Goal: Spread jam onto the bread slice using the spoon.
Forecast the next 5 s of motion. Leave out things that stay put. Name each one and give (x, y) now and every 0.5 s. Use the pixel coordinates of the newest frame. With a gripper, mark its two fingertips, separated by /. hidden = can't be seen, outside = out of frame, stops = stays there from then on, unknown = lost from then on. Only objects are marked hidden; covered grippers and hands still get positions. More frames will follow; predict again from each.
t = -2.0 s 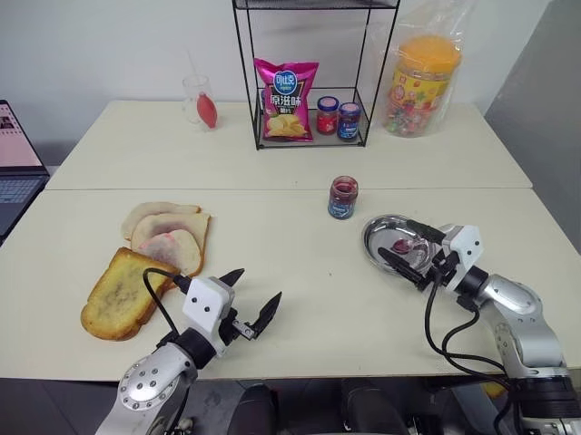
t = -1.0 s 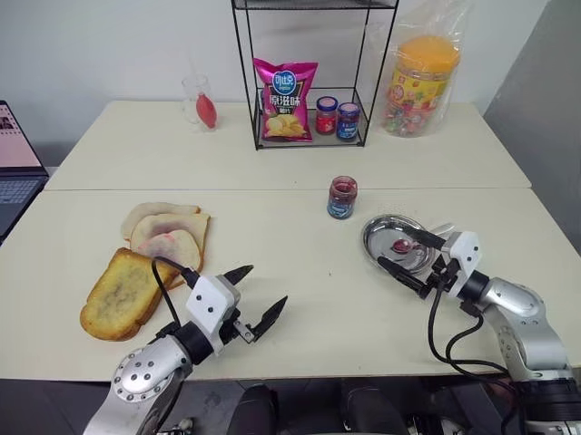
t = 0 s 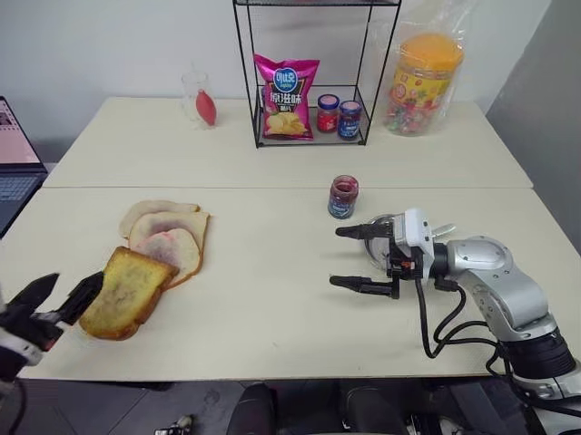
toasted bread slice: (126, 295) (126, 295) (126, 294) (127, 293) (137, 278) (172, 210) (234, 208) (274, 259) (285, 263) (284, 268) (284, 268)
left gripper: (59, 274)/(103, 272) (65, 285)/(101, 284) (86, 290)/(115, 291) (106, 288)/(115, 290) (116, 274)/(118, 277) (140, 211)/(143, 214) (202, 206)/(204, 210) (252, 255)/(254, 260) (261, 258)/(263, 262) (247, 266)/(270, 266) (246, 205)/(278, 244)
right gripper: (335, 232)/(330, 280) (320, 251)/(327, 307) (316, 249)/(324, 308) (310, 228)/(311, 280) (301, 230)/(304, 282) (312, 231)/(316, 283) (339, 231)/(341, 283) (365, 242)/(365, 292) (365, 245)/(365, 295) (367, 240)/(365, 290) (389, 197)/(372, 241)

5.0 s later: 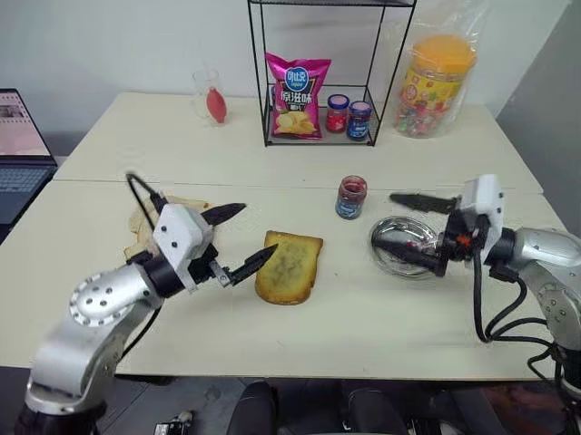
clear plastic spoon: (421, 239) (421, 239) (421, 239) (420, 238) (414, 237) (417, 219) (392, 193) (363, 172) (350, 169) (350, 176) (350, 182)
left gripper: (246, 205)/(278, 244) (291, 206)/(312, 252) (310, 215)/(329, 262) (317, 218)/(334, 264) (317, 219)/(334, 264) (294, 213)/(314, 255) (273, 213)/(296, 249) (271, 212)/(295, 247) (270, 213)/(294, 248) (271, 216)/(294, 252) (271, 219)/(294, 256)
right gripper: (389, 197)/(372, 241) (462, 190)/(431, 204) (440, 208)/(429, 216) (428, 212)/(426, 217) (432, 215)/(430, 219) (433, 195)/(430, 199) (403, 164)/(400, 168) (366, 144)/(364, 148) (347, 144)/(345, 149) (349, 152)/(347, 156) (350, 160)/(348, 163)

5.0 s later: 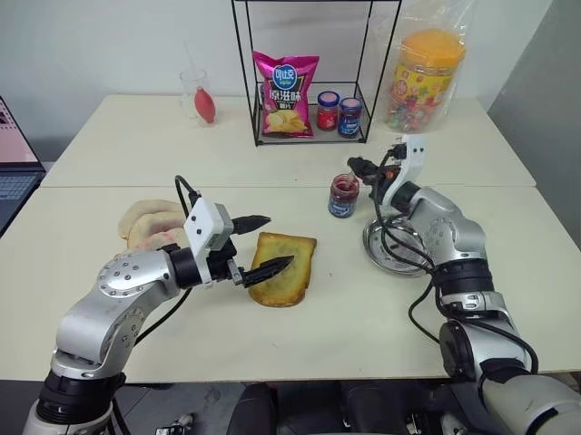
clear plastic spoon: (350, 182) (352, 174) (355, 169) (357, 168) (360, 167) (364, 166) (369, 164) (361, 162) (314, 178) (271, 242) (267, 238)
left gripper: (271, 219)/(294, 256) (271, 218)/(294, 255) (271, 217)/(294, 254) (271, 217)/(295, 253) (272, 212)/(297, 248) (271, 206)/(296, 243) (261, 205)/(287, 238) (255, 212)/(281, 244) (246, 248)/(270, 282) (222, 281)/(244, 316) (221, 283)/(243, 318)
right gripper: (350, 160)/(348, 163) (357, 148)/(354, 152) (364, 141)/(362, 145) (369, 141)/(366, 145) (373, 140)/(370, 143) (379, 139)/(377, 143) (388, 140)/(385, 144) (382, 136)/(379, 139) (330, 144)/(327, 148) (266, 212)/(264, 216) (260, 212)/(258, 216)

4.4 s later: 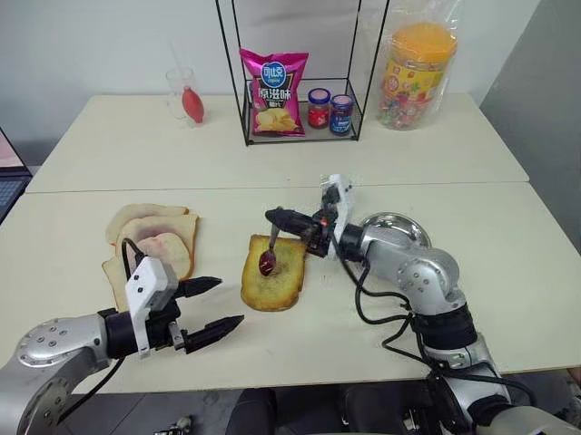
clear plastic spoon: (271, 243) (268, 239) (264, 235) (266, 242) (270, 246) (278, 244) (279, 244) (286, 247) (299, 247) (311, 226) (396, 194)
left gripper: (222, 281)/(244, 315) (221, 282)/(243, 317) (220, 284)/(242, 319) (215, 289)/(237, 323) (213, 293)/(234, 327) (214, 294)/(235, 329) (217, 296)/(237, 331) (220, 299)/(241, 334) (220, 299)/(241, 335) (236, 282)/(257, 320) (303, 235)/(324, 281)
right gripper: (267, 212)/(265, 216) (261, 212)/(259, 216) (256, 211)/(253, 216) (263, 215)/(260, 219) (273, 216)/(271, 220) (285, 212)/(283, 215) (285, 213)/(284, 217) (291, 217)/(290, 221) (306, 219)/(304, 222) (320, 194)/(318, 199) (415, 160)/(412, 165)

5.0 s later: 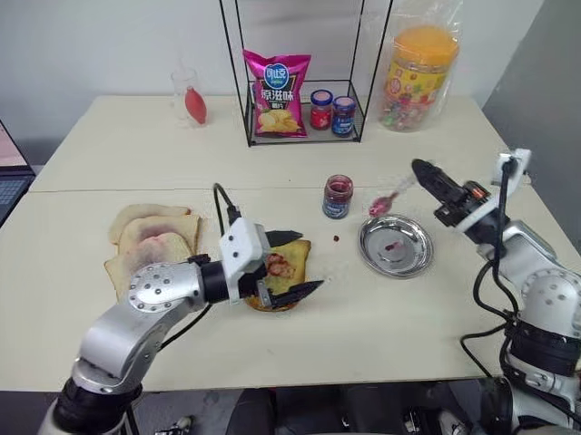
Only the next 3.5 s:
clear plastic spoon: (396, 194) (403, 210) (411, 226) (417, 238) stops
left gripper: (303, 235)/(324, 281) (318, 235)/(339, 280) (334, 235)/(354, 278) (346, 236)/(366, 278) (341, 230)/(361, 271) (335, 224)/(355, 265) (266, 202)/(290, 240) (188, 216)/(217, 251)
right gripper: (415, 160)/(412, 165) (423, 179)/(420, 183) (431, 197)/(428, 201) (436, 212)/(433, 217) (444, 214)/(432, 217) (453, 216)/(432, 217) (448, 200)/(419, 213) (430, 208)/(408, 240)

